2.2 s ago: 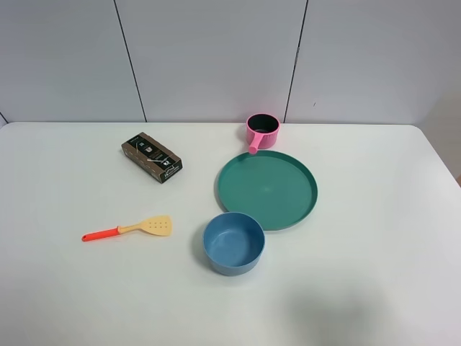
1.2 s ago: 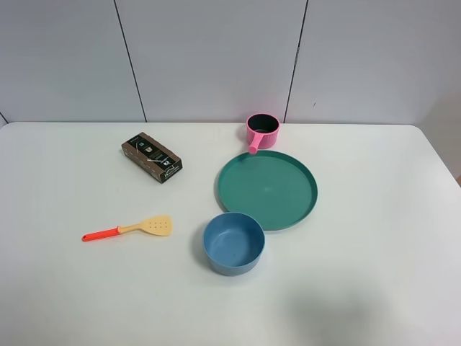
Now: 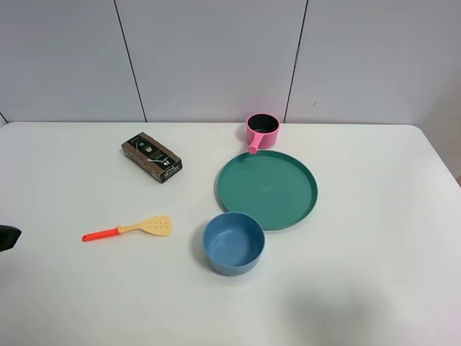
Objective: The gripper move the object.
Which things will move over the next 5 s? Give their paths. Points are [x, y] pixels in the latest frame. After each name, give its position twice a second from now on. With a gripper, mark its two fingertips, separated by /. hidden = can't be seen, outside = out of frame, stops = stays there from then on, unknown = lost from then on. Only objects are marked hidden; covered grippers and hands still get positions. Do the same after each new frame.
yellow spatula with orange handle: [128, 228] [128, 228] [128, 228] [128, 228] [128, 228] [128, 228] [128, 228] [128, 225] [127, 216] [126, 179] [177, 155]
black robot gripper: [21, 231]/[13, 247] [56, 205]/[47, 217] [97, 208]/[89, 217] [129, 225]/[121, 234] [137, 231]/[131, 242] [137, 232]/[134, 246] [136, 232]/[133, 246] [132, 228]/[129, 239] [128, 219]/[124, 227] [128, 181]/[125, 188] [178, 157]/[174, 164]

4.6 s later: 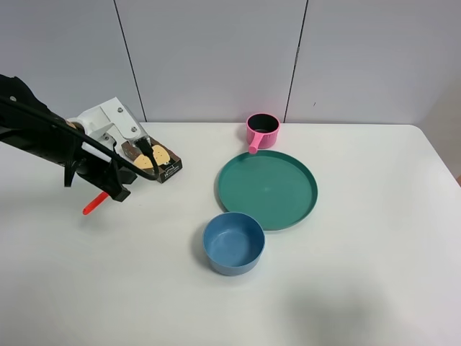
yellow spatula with orange handle: [127, 179] [184, 152] [234, 149] [256, 167] [257, 177] [258, 182] [259, 187] stops
black robot gripper: [128, 180]/[125, 187] [185, 154]/[181, 160] [235, 151]/[231, 158] [258, 168]/[255, 175] [263, 179]/[261, 187] [269, 184]/[267, 195] [275, 190]/[273, 203] [304, 138]/[298, 159] [265, 68]/[258, 93] outside outside

